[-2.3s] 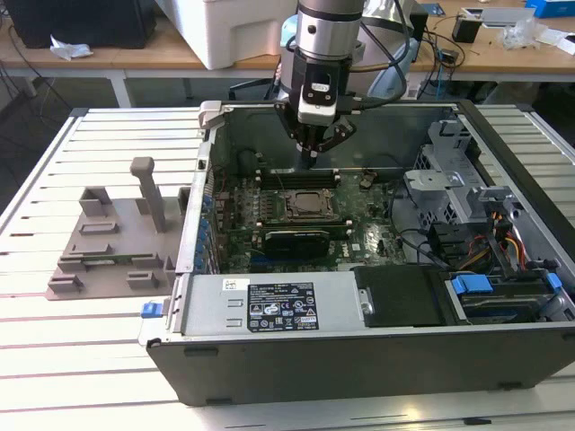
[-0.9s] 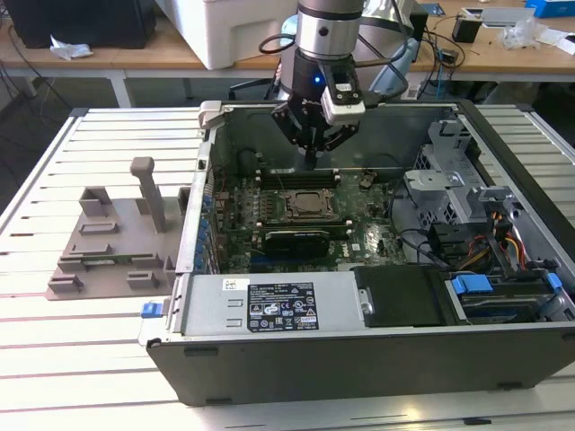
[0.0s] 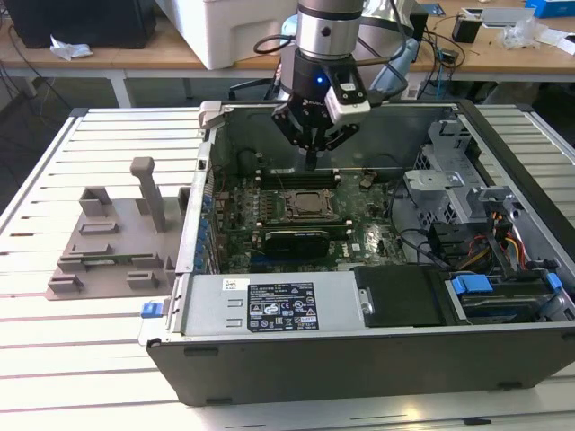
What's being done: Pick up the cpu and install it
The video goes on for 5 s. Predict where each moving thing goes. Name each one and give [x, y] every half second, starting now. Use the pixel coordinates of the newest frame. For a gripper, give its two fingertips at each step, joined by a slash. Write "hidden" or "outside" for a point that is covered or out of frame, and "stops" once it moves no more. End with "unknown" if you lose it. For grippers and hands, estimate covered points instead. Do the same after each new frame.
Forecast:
gripper: [310, 167]/[309, 167] [310, 167]/[310, 167] [310, 168]/[310, 168] [311, 168]/[310, 168] [311, 168]/[311, 168] [310, 160]/[310, 160] [310, 160]/[310, 160] [310, 160]/[310, 160] [310, 158]/[310, 158] [311, 153]/[310, 153] [310, 152]/[310, 152]

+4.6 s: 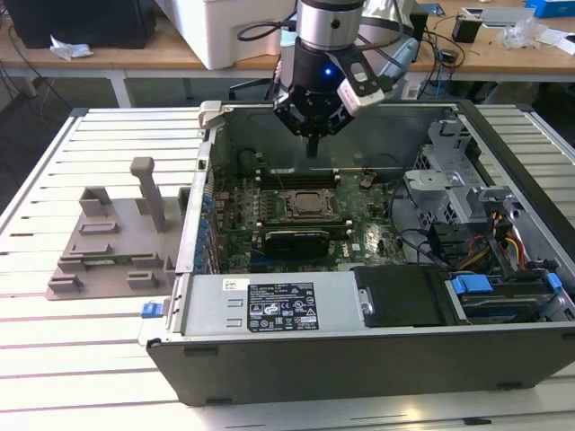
gripper: [311, 153]/[310, 153] [310, 152]/[309, 152] [303, 152]/[302, 152] [296, 152]/[296, 152] [289, 152]/[289, 152] [285, 153]/[284, 153] [280, 153]/[280, 153] [276, 153]/[276, 153] [272, 152]/[271, 152] stops

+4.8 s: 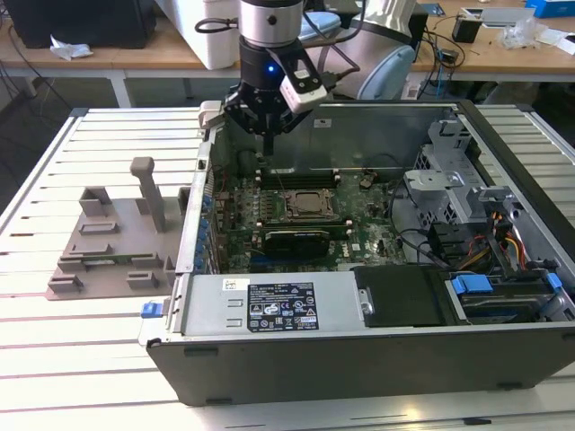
gripper: [268, 151]/[267, 151] [268, 151]/[267, 151] [267, 152]/[267, 152] [267, 155]/[267, 155] [264, 155]/[264, 155] [263, 155]/[263, 155] [263, 156]/[263, 156] [263, 159]/[263, 159] [263, 161]/[263, 161] stops

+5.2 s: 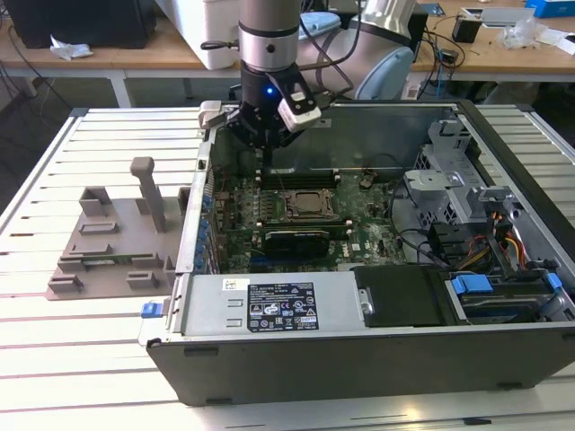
metal CPU socket lever: [281, 181] [287, 181] [292, 181] [297, 182] [303, 182] [304, 184] [305, 186] stops
gripper: [266, 163]/[266, 163] [277, 163]/[277, 163] [287, 168]/[287, 168] [293, 177]/[293, 177] [296, 178]/[295, 178] [301, 181]/[301, 181] [305, 183]/[305, 183] [311, 185]/[311, 185] stops

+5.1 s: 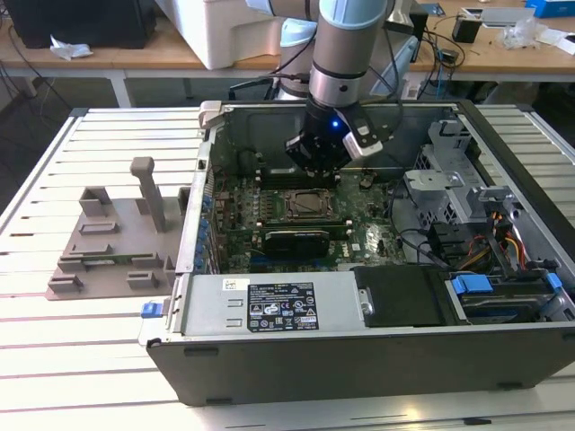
gripper: [315, 185]/[315, 185] [316, 194]/[316, 194] [317, 200]/[317, 200] [318, 194]/[318, 194] [320, 177]/[320, 177] [320, 176]/[320, 176] [320, 176]/[320, 176] [321, 177]/[320, 177] [321, 180]/[321, 180] [322, 183]/[321, 183] [322, 186]/[322, 186]

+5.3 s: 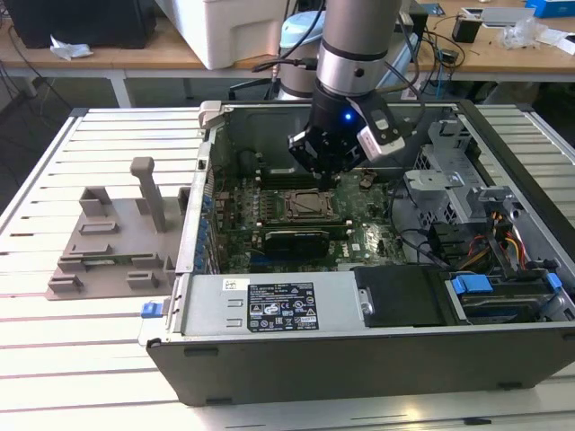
gripper: [322, 188]/[322, 188] [322, 186]/[321, 186] [321, 180]/[320, 180] [321, 182]/[320, 182] [320, 184]/[320, 184] [320, 186]/[320, 186] [320, 188]/[320, 188] [319, 193]/[319, 193] [319, 195]/[319, 195] [320, 199]/[319, 199] [321, 206]/[320, 206]

